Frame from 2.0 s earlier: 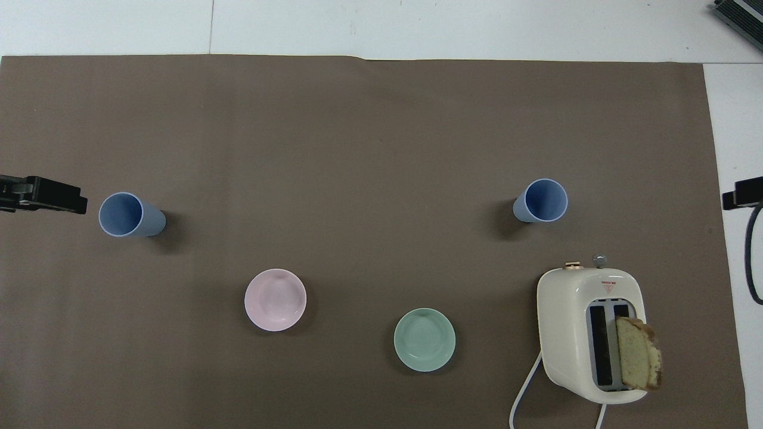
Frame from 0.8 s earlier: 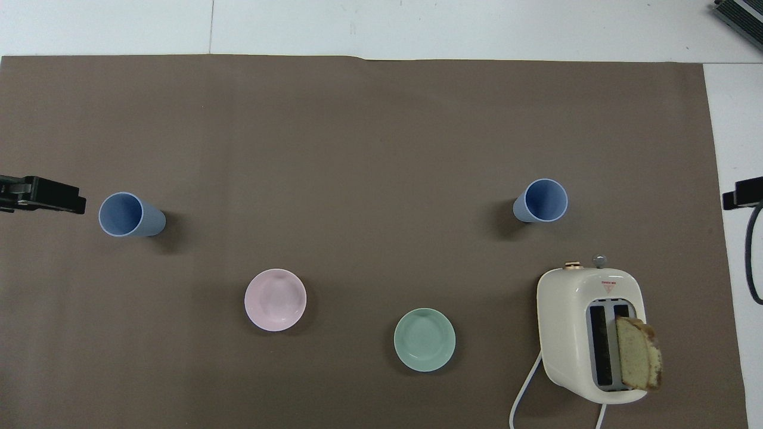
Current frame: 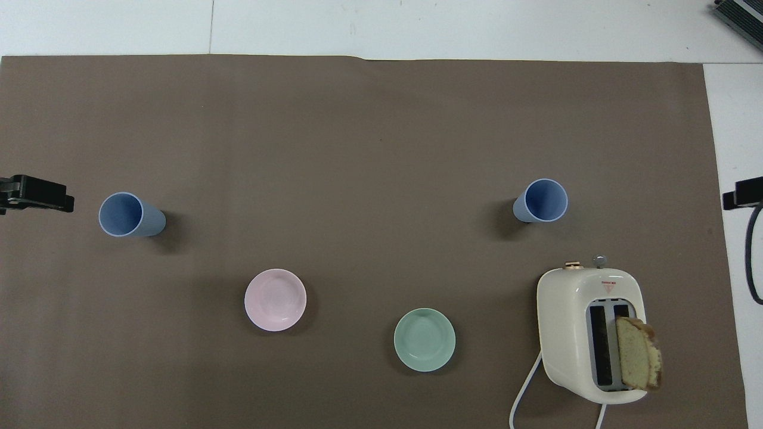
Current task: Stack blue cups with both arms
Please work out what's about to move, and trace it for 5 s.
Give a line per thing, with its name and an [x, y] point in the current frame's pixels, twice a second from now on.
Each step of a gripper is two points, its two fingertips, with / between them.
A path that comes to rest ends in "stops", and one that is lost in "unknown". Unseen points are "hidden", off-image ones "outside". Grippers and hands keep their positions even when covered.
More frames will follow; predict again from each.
blue cup: [131, 216] [131, 216] [131, 216] [131, 216] [131, 214] [131, 199] [178, 177] [275, 188] [337, 199] [345, 206] [347, 211]
robot's left gripper: [64, 203]/[0, 206] [56, 191]/outside [84, 188]/[35, 196] [110, 202]/[65, 212] [106, 206]/[87, 210] [92, 199]/[90, 200] [151, 177]/[149, 178] [277, 187]/[274, 188] [316, 204]/[314, 205] [325, 211]/[323, 212] [328, 209]/[317, 214]

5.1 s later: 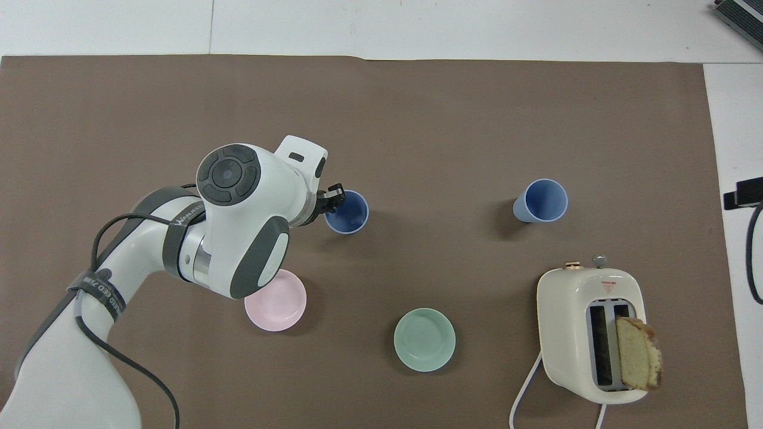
blue cup: [541, 201] [541, 201] [541, 201] [541, 201] [541, 201] [541, 201] [541, 200] [540, 193] [520, 168] [450, 172] [381, 189]
robot's left gripper: [329, 205]/[308, 214] [272, 182]/[224, 195] [175, 189]/[120, 196] [119, 199]/[58, 201] [91, 206]/[23, 207] [84, 207]/[14, 208] [78, 211]/[6, 212] stops
robot's right gripper: outside/[727, 201] outside/[705, 198] [678, 185]/[625, 187] [621, 170]/[576, 171] [590, 176]/[546, 178] [583, 187]/[540, 189] [567, 191]/[550, 193] [559, 191]/[557, 191] [548, 170]/[545, 170] [473, 169]/[470, 169] [401, 190]/[399, 190]

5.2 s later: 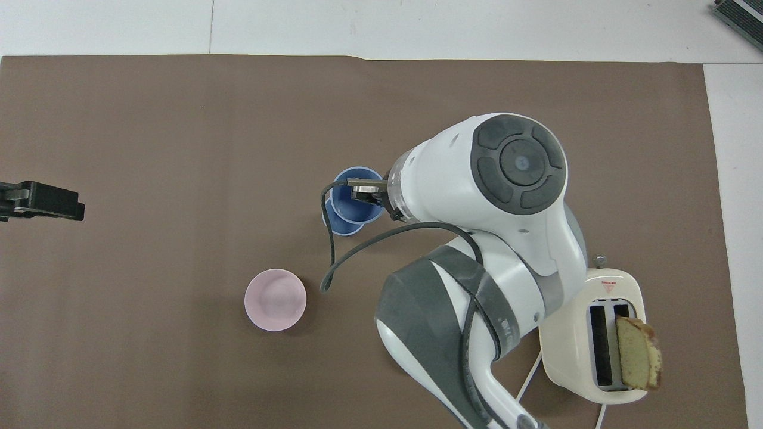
blue cup: [356, 195] [344, 201] [343, 200] [343, 200] [346, 201] [345, 203] [343, 207] stops
robot's right gripper: [386, 198]/[383, 198] [368, 206]/[366, 205] [370, 202]/[368, 202] [371, 203]/[369, 203] [372, 205]/[369, 205] [368, 203]/[366, 203] [382, 205]/[352, 202] [414, 197]/[367, 192] [516, 169]/[464, 165] [625, 162]/[567, 157] [697, 178]/[631, 171]

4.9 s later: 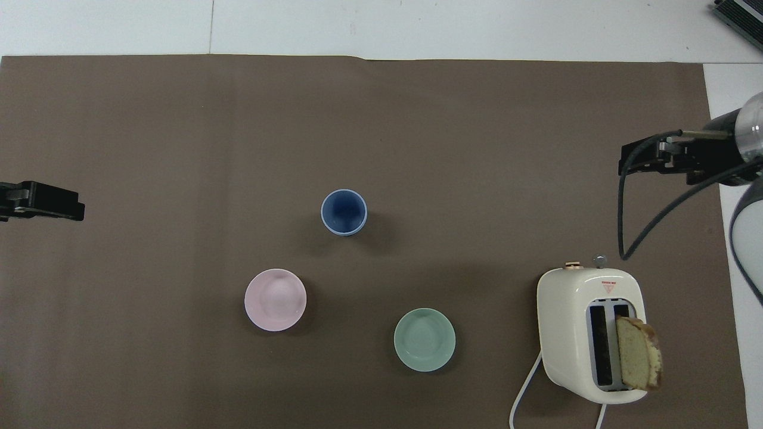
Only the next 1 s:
robot's right gripper: [683, 176]/[620, 168] [743, 188]/[674, 183] [759, 197]/[686, 191]

